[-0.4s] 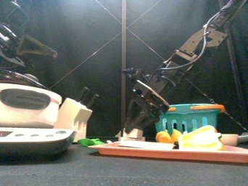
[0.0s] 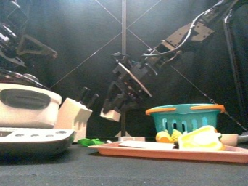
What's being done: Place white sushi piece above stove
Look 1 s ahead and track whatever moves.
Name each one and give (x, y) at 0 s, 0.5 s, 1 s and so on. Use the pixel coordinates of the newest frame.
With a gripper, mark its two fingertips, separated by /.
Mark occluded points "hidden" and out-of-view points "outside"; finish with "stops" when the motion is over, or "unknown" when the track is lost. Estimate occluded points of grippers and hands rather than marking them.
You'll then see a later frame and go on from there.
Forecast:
white sushi piece: (110, 115) (69, 114) hidden
robot's right gripper: (101, 105)/(112, 111) (61, 104)/(74, 112) (40, 106)/(55, 114)

